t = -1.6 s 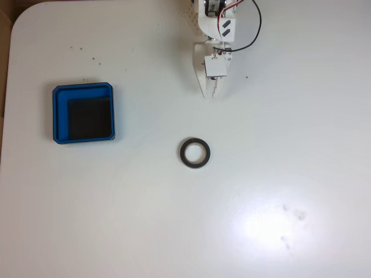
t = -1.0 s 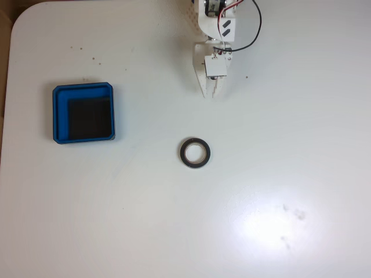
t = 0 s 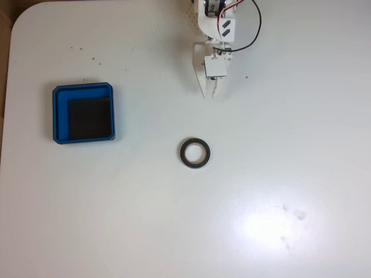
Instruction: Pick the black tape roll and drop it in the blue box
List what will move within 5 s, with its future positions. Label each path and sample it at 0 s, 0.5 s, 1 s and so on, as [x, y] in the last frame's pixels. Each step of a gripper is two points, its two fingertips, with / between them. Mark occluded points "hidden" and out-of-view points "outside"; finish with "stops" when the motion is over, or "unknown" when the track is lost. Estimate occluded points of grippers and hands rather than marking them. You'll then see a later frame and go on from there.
white robot gripper: [205, 98]/[213, 98] [204, 102]/[213, 102] [204, 106]/[213, 106] [204, 110]/[213, 109] [204, 129]/[213, 128] [204, 142]/[213, 142] [200, 146]/[210, 145] [195, 147]/[207, 147] [195, 149]/[209, 150] stops

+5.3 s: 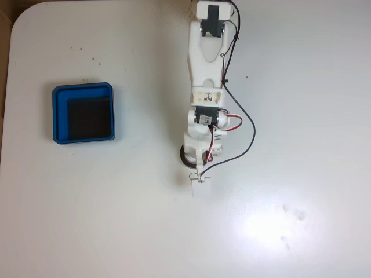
black tape roll: [195, 153] [195, 153] [195, 153] [191, 153] [190, 153] [190, 153] [190, 153] [187, 152] [172, 140] [143, 111] [130, 100]
white robot gripper: [197, 153]/[211, 153] [197, 153]/[211, 154] [197, 153]/[210, 154] [198, 153]/[207, 154] [198, 153]/[206, 154] [198, 153]/[206, 153] [198, 153]/[206, 153] [195, 152]/[203, 153] [181, 141]/[189, 142] [151, 114]/[158, 117] [138, 105]/[146, 109]

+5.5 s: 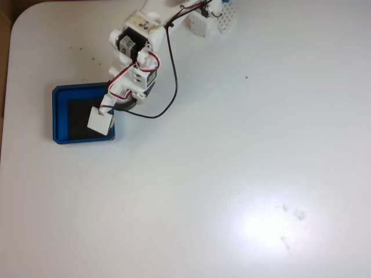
black tape roll: [122, 94] [96, 94] [75, 107] [70, 107] [72, 107] [75, 108] [82, 115] [87, 119] stops
white robot gripper: [130, 100]/[137, 104] [103, 100]/[109, 105] [82, 114]/[89, 119] [77, 114]/[83, 119] [79, 114]/[85, 119] [81, 114]/[88, 119] [80, 113]/[89, 121] [87, 105]/[98, 115] [97, 92]/[108, 101] [100, 82]/[110, 91] [118, 73]/[128, 82]

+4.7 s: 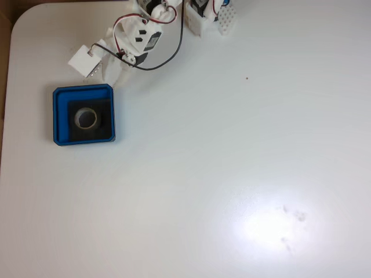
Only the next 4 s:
white robot gripper: [101, 79]/[111, 88] [127, 71]/[137, 80] [140, 71]/[149, 78] [146, 73]/[155, 79] [159, 82]/[169, 87] [185, 94]/[197, 96] [210, 97]/[221, 97] [214, 98]/[224, 97] [215, 98]/[224, 97]

